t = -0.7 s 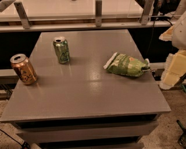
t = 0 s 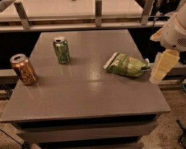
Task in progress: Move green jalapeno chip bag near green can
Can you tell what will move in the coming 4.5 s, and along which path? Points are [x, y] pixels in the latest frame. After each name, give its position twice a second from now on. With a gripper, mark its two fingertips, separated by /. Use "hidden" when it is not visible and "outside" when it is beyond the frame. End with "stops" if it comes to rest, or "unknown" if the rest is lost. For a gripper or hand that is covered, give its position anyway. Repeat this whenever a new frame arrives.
green jalapeno chip bag: [127, 65] [127, 65] [127, 65] [121, 61] [113, 54] [103, 49] [93, 50] [87, 54] [86, 61] [85, 65]
robot gripper: [153, 81]/[151, 38] [144, 82]/[144, 49] [136, 77]/[135, 61] [130, 66]/[131, 56] [122, 57]/[123, 48] [112, 50]/[113, 41] [102, 52]/[103, 42] [95, 56]/[96, 43] [93, 63]/[93, 41] [92, 68]/[92, 39]

